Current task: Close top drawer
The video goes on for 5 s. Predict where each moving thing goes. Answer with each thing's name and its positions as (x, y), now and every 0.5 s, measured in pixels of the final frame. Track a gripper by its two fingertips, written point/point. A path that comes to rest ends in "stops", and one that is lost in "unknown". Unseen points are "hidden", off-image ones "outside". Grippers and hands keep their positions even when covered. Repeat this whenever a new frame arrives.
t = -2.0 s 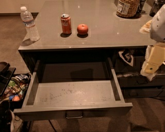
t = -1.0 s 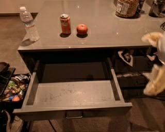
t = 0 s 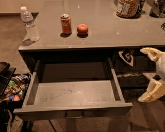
grey top drawer: (74, 88) (74, 88) (74, 88) (74, 88) (74, 88) (74, 88) (74, 88) (74, 88) (74, 88) (74, 86) (74, 84)
robot gripper: (141, 50)/(139, 100) (136, 58)/(138, 107) (128, 75)/(137, 125) (122, 89)/(134, 131) (120, 90)/(131, 131) (115, 100)/(123, 131) (113, 109)/(116, 128) (114, 115)/(114, 119) (113, 114)/(113, 116) (113, 110)/(113, 112) (112, 106)/(112, 108)

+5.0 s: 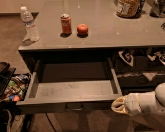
grey top drawer: (74, 84) (74, 84) (74, 83) (74, 81) (74, 80) (74, 78) (74, 72) (74, 71) (74, 69) (74, 67) (74, 65)
robot gripper: (112, 106)/(112, 108) (111, 109)/(110, 111) (108, 109)/(108, 111) (105, 108)/(105, 110) (103, 106)/(103, 108) (101, 101)/(101, 103) (100, 91)/(99, 93) (99, 90)/(99, 92) (98, 86)/(98, 88) (97, 82)/(97, 84) (96, 78)/(96, 79)

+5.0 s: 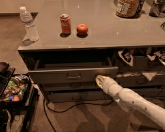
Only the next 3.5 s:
grey top drawer: (74, 65) (74, 63) (74, 61) (74, 60) stops
robot gripper: (96, 78)/(96, 79) (96, 74)/(95, 76) (96, 73)/(95, 75) (95, 69)/(94, 71) (94, 69)/(93, 70) (95, 71)/(94, 73) (97, 76)/(97, 78) (98, 81)/(97, 83)

